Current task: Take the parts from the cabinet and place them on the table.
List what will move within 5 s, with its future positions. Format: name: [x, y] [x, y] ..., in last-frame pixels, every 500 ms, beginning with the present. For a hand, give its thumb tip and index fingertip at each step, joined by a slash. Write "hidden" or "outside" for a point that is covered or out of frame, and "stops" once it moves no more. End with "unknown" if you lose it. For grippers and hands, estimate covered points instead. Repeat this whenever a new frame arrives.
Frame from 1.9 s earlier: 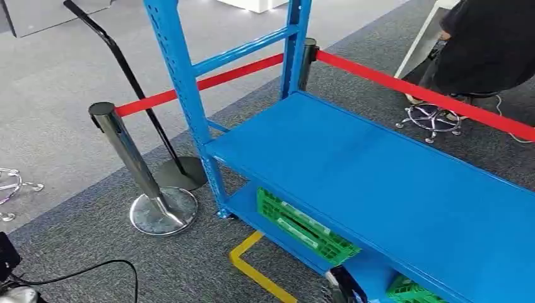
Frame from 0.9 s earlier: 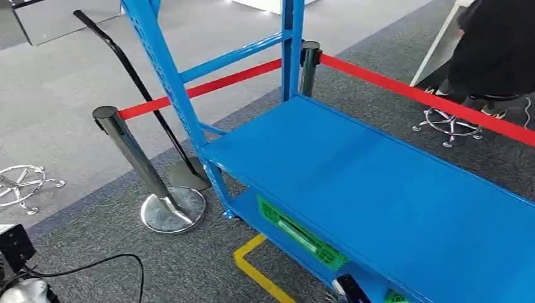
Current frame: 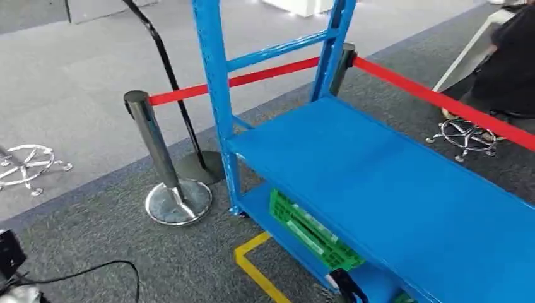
right robot hand: [318, 301]/[313, 286] [317, 301]/[313, 285] [318, 301]/[313, 285] [316, 301]/[312, 286] [316, 301]/[312, 287] [316, 301]/[312, 286] [319, 302]/[315, 289] [323, 302]/[319, 291] [326, 302]/[323, 294] [329, 302]/[326, 292] [320, 301]/[316, 282]

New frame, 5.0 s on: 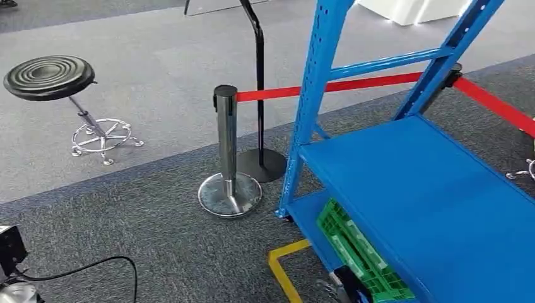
right robot hand: [320, 301]/[316, 282] [321, 302]/[318, 286] [320, 302]/[317, 286] [318, 301]/[316, 281] [307, 296]/[314, 273] [299, 295]/[311, 270] [298, 298]/[309, 273] [292, 298]/[304, 273] [291, 296]/[303, 271] [291, 293]/[302, 269] [291, 291]/[301, 268]

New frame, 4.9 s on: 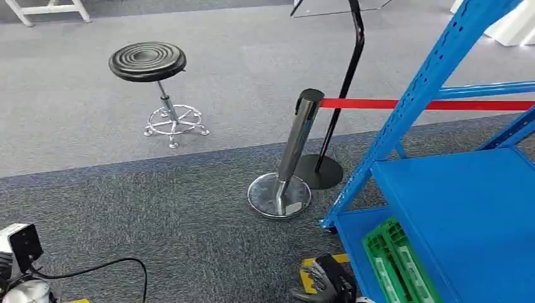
right robot hand: [290, 291]/[301, 268] [293, 291]/[303, 266] [290, 292]/[301, 267] [285, 290]/[297, 263] [282, 289]/[294, 260] [281, 290]/[293, 261] [280, 290]/[293, 261] [280, 292]/[292, 263] stops

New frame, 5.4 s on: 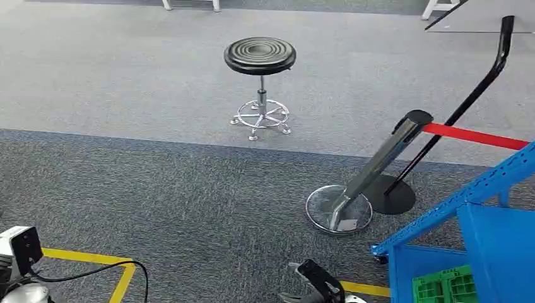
white curved part: hidden hidden [2, 233] [3, 230] [3, 229] [3, 231] [3, 232] [4, 229] [8, 222] [11, 216] [11, 217]
right robot hand: [278, 295]/[288, 264] [279, 296]/[288, 265] [280, 298]/[288, 266] [285, 299]/[292, 267] [280, 298]/[287, 264] [272, 296]/[277, 261] [268, 296]/[270, 260] stops

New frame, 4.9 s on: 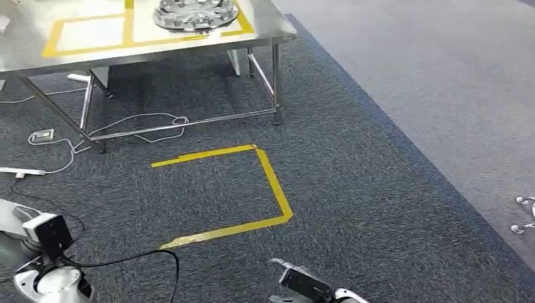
white curved part: [10, 218] [15, 213] [16, 211] [19, 210] [23, 208] stops
left robot hand: [0, 232]/[17, 208] [2, 222]/[29, 207] [4, 221]/[33, 207] [8, 222]/[38, 207] [14, 225]/[43, 204] stops

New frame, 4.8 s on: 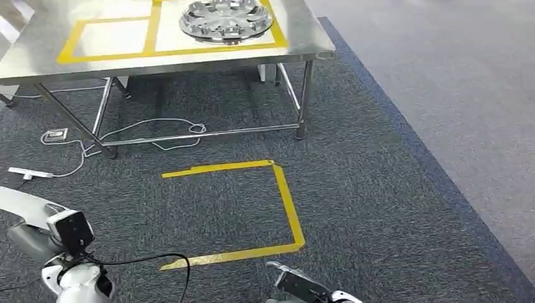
left robot hand: [18, 224]/[46, 206] [16, 224]/[45, 206] [15, 223]/[45, 206] [13, 223]/[44, 206] [11, 223]/[42, 206] [9, 223]/[40, 206] [7, 221]/[37, 206] stops

